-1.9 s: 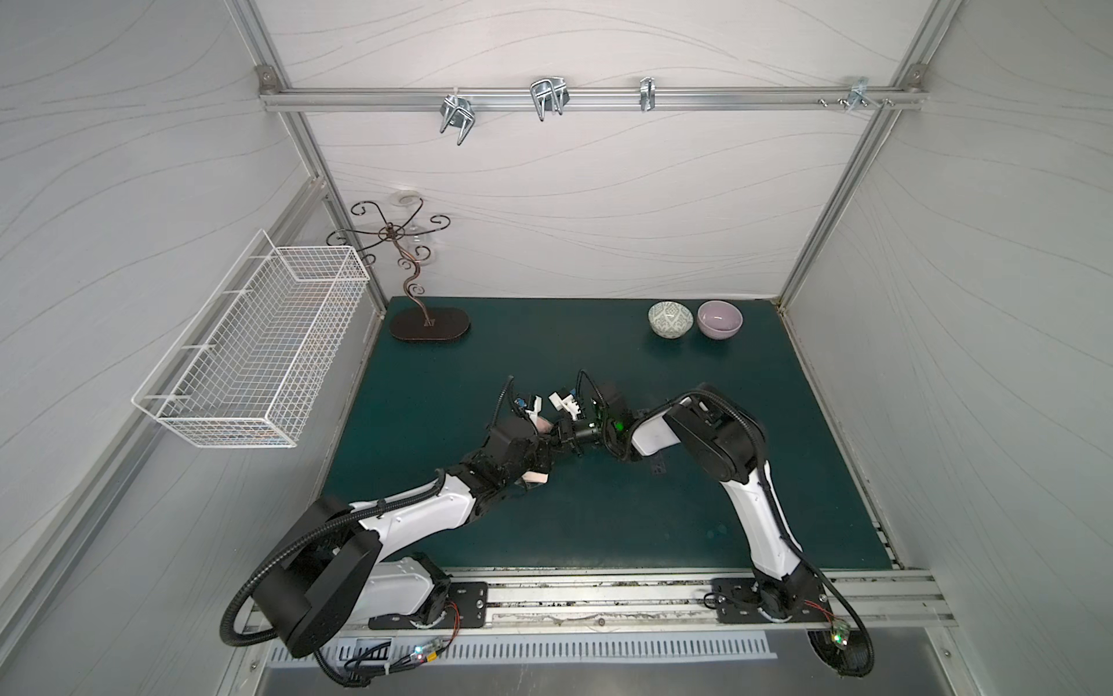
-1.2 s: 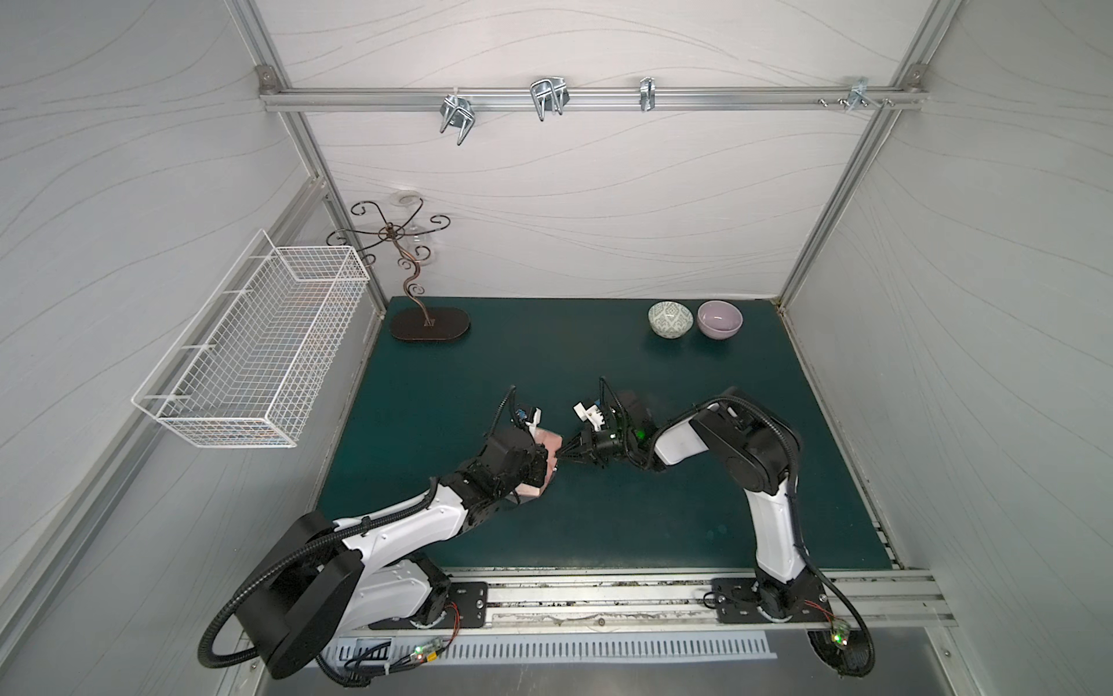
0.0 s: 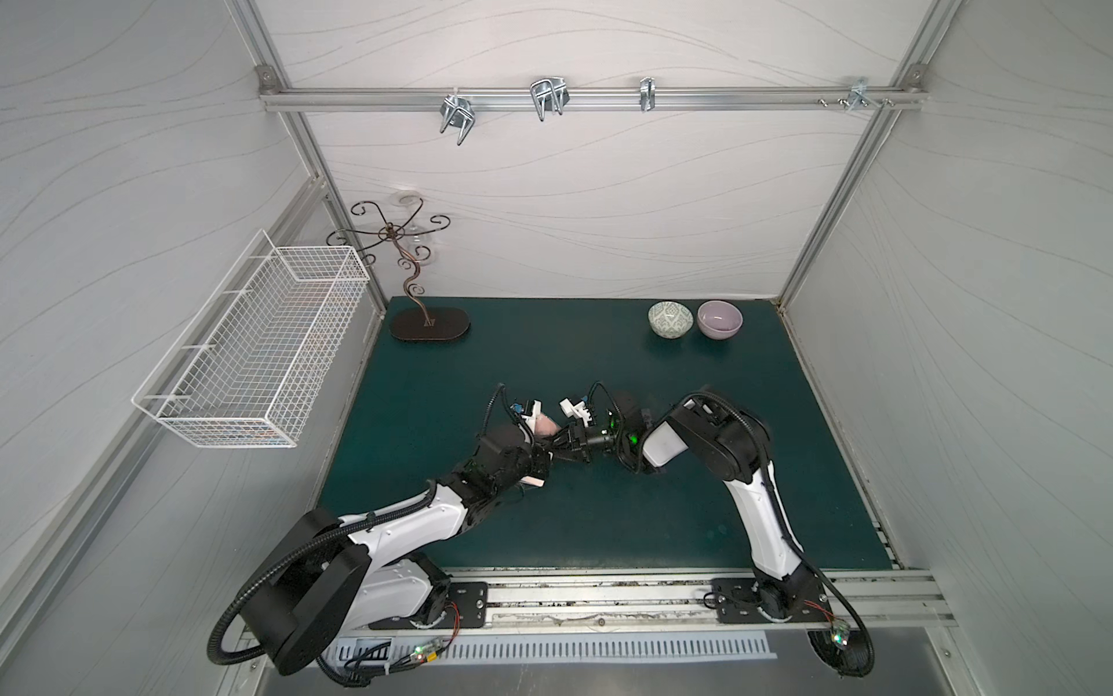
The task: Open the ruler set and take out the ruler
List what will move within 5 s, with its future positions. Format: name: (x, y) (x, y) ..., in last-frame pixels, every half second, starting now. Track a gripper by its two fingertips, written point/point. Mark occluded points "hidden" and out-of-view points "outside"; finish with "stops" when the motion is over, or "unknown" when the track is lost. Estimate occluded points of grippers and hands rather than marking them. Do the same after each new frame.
right gripper: (541, 444)/(543, 451) (542, 439)/(544, 446) (543, 435)/(545, 442) (548, 434)/(549, 441) (563, 445)/(565, 452) (569, 448)/(572, 457) (568, 453)/(571, 460) stops

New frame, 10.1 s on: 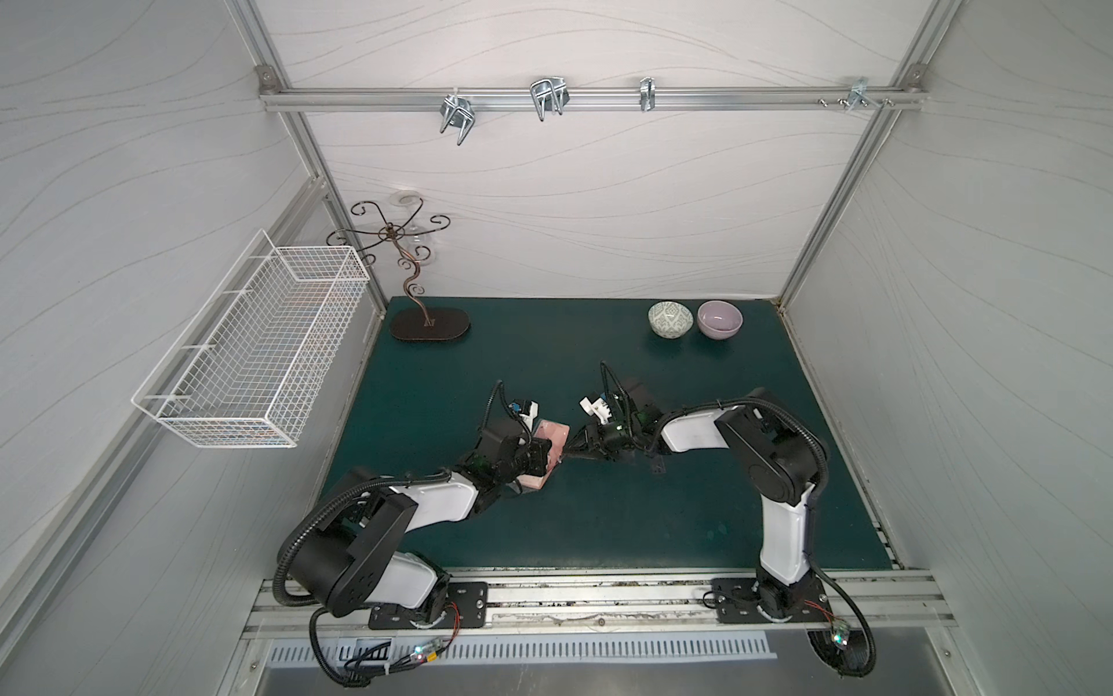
short clear triangle ruler: (555, 456) (555, 455) (561, 453) (576, 449) (614, 430) (598, 416) (600, 416) (600, 416) hidden hidden hidden
right gripper: (565, 447)/(567, 454) (563, 449)/(565, 455) (566, 447)/(568, 452) (586, 442)/(588, 447) (621, 419)/(623, 425) (603, 407)/(605, 412) (579, 425)/(582, 434) (559, 448)/(562, 455) (548, 453)/(552, 460) (551, 448)/(554, 455) (548, 440)/(550, 449)

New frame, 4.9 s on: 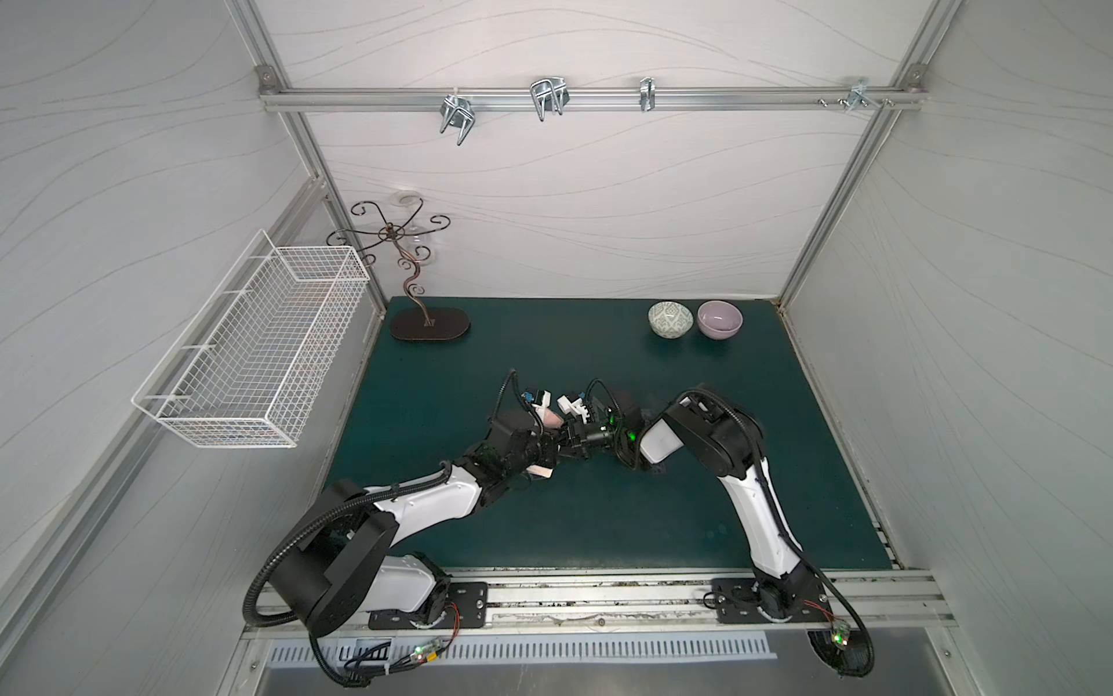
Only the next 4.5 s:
pink ruler set pouch: (544, 442) (547, 443) (545, 441) (538, 438) (514, 436) stops
long clear triangle ruler: hidden hidden (553, 447) (567, 446) (594, 447) (590, 462) (584, 471) stops
left gripper: (551, 440)/(548, 451) (554, 440)/(549, 451) (551, 439)/(547, 449) (542, 436)/(538, 446) (526, 424)/(520, 432) (539, 419)/(530, 425) (543, 410)/(528, 413) (473, 437)/(452, 435) (449, 416)/(435, 414) (470, 405)/(456, 404)
right gripper: (548, 440)/(550, 449) (551, 442)/(553, 449) (556, 442)/(558, 448) (571, 441)/(573, 446) (595, 438)/(598, 443) (590, 453)/(594, 460) (591, 441)/(599, 449) (678, 393)/(680, 411) (710, 404)/(711, 416) (704, 398)/(704, 412)

